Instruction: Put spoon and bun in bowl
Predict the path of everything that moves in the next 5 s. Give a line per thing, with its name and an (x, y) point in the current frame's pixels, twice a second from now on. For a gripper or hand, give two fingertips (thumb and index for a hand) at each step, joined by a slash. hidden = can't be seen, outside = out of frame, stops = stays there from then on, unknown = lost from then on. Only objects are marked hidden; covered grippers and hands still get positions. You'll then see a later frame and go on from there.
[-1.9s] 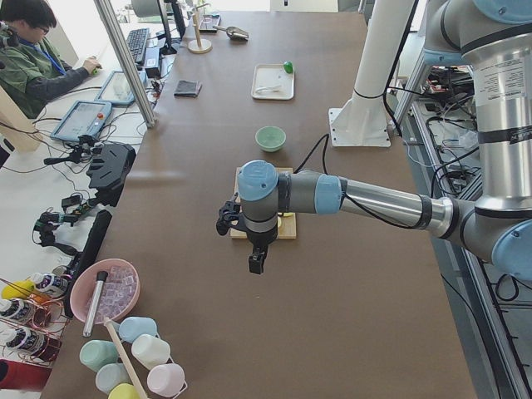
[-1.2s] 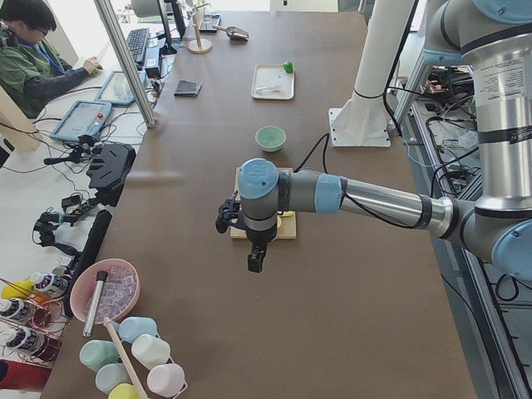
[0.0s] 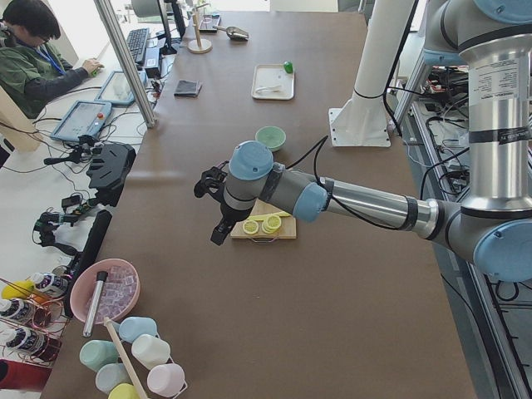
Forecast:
white spoon: (269, 89) (269, 89) (269, 89) (269, 89) (269, 89) (269, 89) (268, 90) (267, 93) (268, 100) (270, 112) (268, 121)
seated person's hand: (96, 62)/(103, 66) (96, 62)/(103, 66) (97, 62)/(104, 66) (94, 62)/(102, 66) (83, 63)/(91, 67) (73, 64)/(79, 68) (65, 64)/(72, 68) stops
robot's left gripper: (220, 242)/(238, 219) (215, 234)/(235, 213) (220, 228)/(239, 209) stops
robot's right gripper: (264, 1)/outside (261, 9)/(256, 3) (257, 38)/(254, 31) (266, 72)/(264, 63) (271, 89)/(268, 80) (268, 95)/(266, 88) (266, 94)/(265, 91) (264, 93)/(264, 92) (263, 101)/(264, 101) (265, 117)/(266, 116) (261, 125)/(262, 125)

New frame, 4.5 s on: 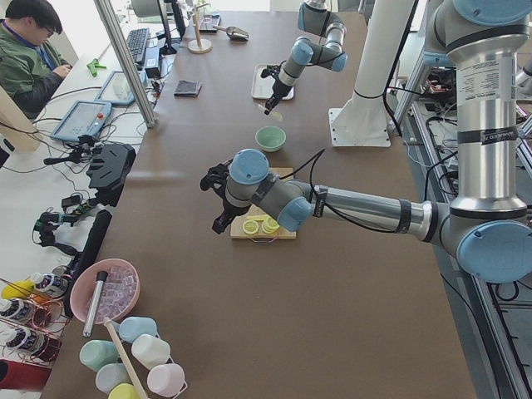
white spoon: (270, 112) (268, 121) (266, 130) (265, 136) (265, 136) (265, 136) (265, 136) (265, 136) hidden hidden hidden
white bun: hidden hidden hidden hidden (262, 190) (262, 190) (262, 190) (262, 180) (261, 160) (264, 151) (268, 146)
robot's left gripper: (221, 229)/(240, 210) (222, 229)/(241, 210) (222, 228)/(241, 209) (223, 221)/(240, 201) (234, 199)/(246, 179) (246, 190)/(255, 173) (254, 193)/(262, 179) (257, 187)/(260, 183) (257, 160)/(259, 157) (264, 138)/(265, 136) (264, 135)/(268, 124)
robot's right gripper: (265, 116)/(266, 116) (261, 125)/(262, 125) (257, 126)/(262, 124) (253, 116)/(263, 110) (247, 88)/(253, 80) (245, 63)/(246, 54) (245, 53)/(244, 45) stops

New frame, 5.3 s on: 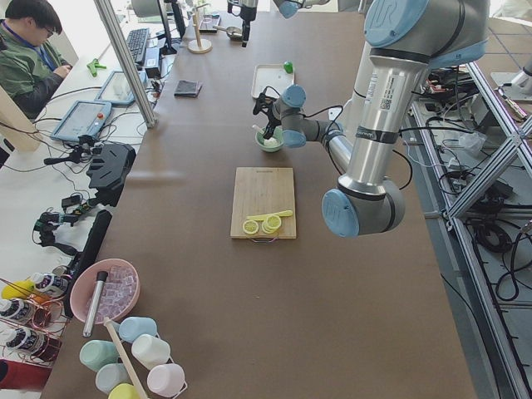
robot's left gripper: (264, 137)/(271, 120) (251, 158)/(261, 140) (231, 195)/(246, 177) (220, 244)/(239, 223) (240, 293)/(255, 265) (246, 295)/(255, 264) (246, 286)/(255, 255) (246, 287)/(256, 256) (248, 289)/(257, 258) stops
robot's right gripper: (243, 46)/(242, 38) (250, 22)/(246, 14) (263, 4)/outside (268, 4)/outside (269, 7)/(267, 3) (270, 7)/(268, 1) (274, 4)/outside (275, 6)/outside (276, 9)/(273, 2) stops

